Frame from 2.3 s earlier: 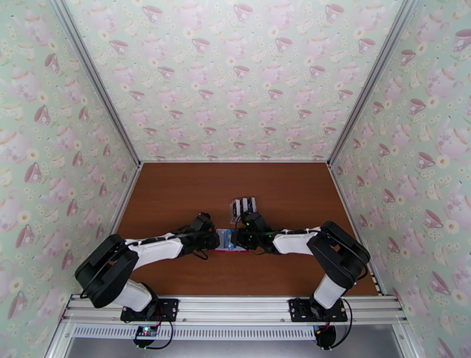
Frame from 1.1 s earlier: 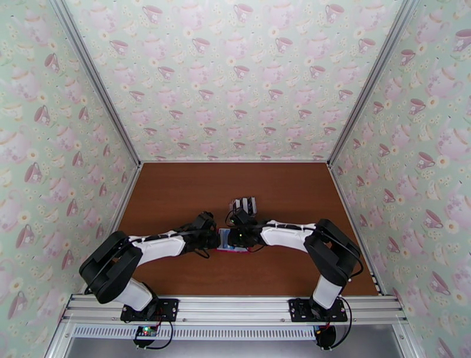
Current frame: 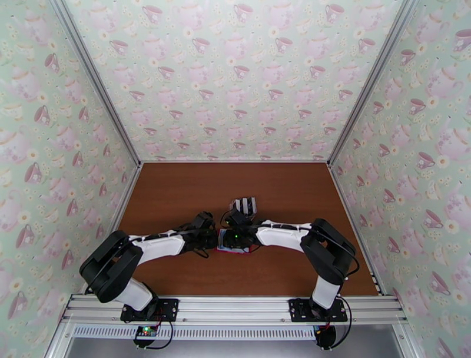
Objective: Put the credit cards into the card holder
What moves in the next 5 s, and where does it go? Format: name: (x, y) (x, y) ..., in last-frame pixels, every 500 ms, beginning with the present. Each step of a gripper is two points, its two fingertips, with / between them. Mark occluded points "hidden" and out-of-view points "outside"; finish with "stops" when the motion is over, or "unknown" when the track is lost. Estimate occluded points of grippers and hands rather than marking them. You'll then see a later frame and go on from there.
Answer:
right gripper: (224, 241)/(224, 236) (225, 241)/(225, 237) (231, 241)/(231, 236) (240, 240)/(240, 235) (253, 242)/(253, 237) (250, 243)/(250, 238) (252, 243)/(252, 238) (251, 241)/(251, 236) (244, 236)/(244, 231) (232, 235)/(232, 230) (226, 236)/(226, 231)

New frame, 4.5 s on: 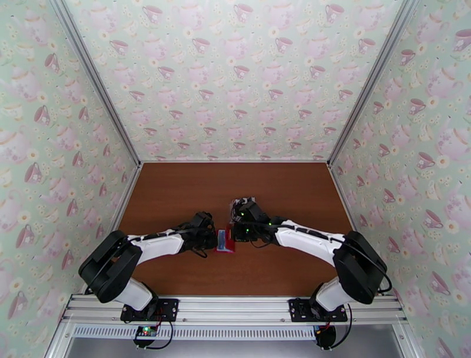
left gripper: (216, 243)/(216, 237) (217, 243)/(217, 237) (212, 242)/(212, 237) (207, 241)/(207, 236) (206, 239)/(206, 234) (206, 236)/(206, 231) (206, 233)/(206, 228) (212, 233)/(212, 228) (222, 236)/(222, 231) (222, 238)/(222, 233) (220, 241)/(220, 236)
right gripper: (232, 235)/(232, 230) (226, 236)/(226, 231) (224, 237)/(224, 232) (222, 238)/(222, 233) (218, 237)/(218, 232) (218, 236)/(218, 231) (217, 234)/(217, 229) (222, 234)/(222, 229) (229, 236)/(229, 231) (228, 238)/(228, 233) (227, 240)/(226, 234)

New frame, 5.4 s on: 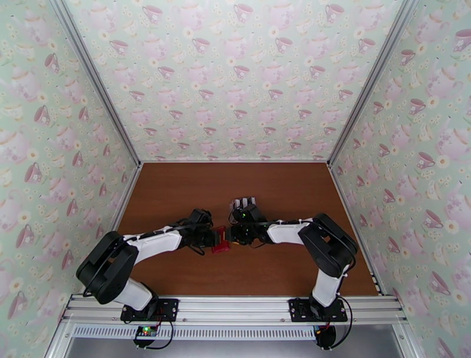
red card holder: (219, 239) (218, 239) (218, 239) (217, 239) (217, 239) (218, 238) (228, 234) (247, 235) (249, 240) (242, 246) (235, 251)
left gripper: (219, 241)/(219, 236) (218, 242)/(218, 236) (217, 242)/(217, 236) (217, 242)/(217, 236) (216, 242)/(216, 237) (213, 241)/(213, 235) (208, 238)/(208, 232) (208, 237)/(208, 232) (208, 239)/(208, 233) (206, 241)/(206, 236) (205, 243)/(205, 238)
right gripper: (230, 243)/(224, 235) (229, 242)/(223, 234) (228, 242)/(222, 234) (227, 242)/(221, 234) (224, 241)/(221, 235) (223, 238)/(222, 234) (231, 234)/(231, 230) (244, 234)/(244, 230) (243, 240)/(243, 236) (234, 247)/(234, 244) (224, 255)/(224, 251)

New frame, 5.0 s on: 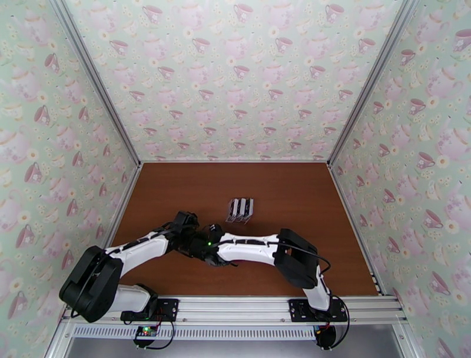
left gripper: (205, 243)/(205, 238) (206, 244)/(206, 239) (219, 245)/(219, 240) (231, 246)/(231, 241) (238, 245)/(238, 240) stops
right gripper: (224, 255)/(224, 251) (224, 257)/(223, 248) (235, 244)/(233, 237) (245, 241)/(244, 234) (249, 242)/(249, 236) stops

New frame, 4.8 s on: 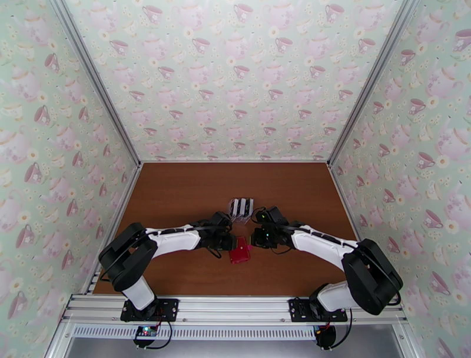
right gripper: (250, 243)/(250, 238) (250, 243)/(250, 238) (242, 247)/(242, 242) stops

